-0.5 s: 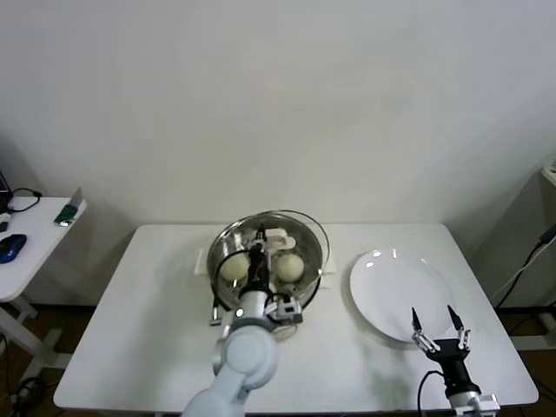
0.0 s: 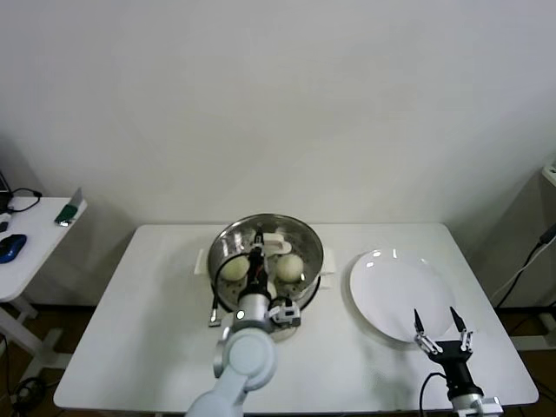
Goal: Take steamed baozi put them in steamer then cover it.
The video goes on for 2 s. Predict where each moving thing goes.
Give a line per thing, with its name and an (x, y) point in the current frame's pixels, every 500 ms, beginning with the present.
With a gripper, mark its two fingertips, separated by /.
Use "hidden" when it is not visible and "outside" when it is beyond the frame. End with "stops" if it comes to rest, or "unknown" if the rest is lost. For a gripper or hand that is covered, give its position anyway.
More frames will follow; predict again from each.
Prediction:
robot's left gripper: (259, 231)/(260, 233) (256, 231)/(257, 234) (259, 231)/(260, 240) (245, 226)/(253, 250) (197, 227)/(224, 249)

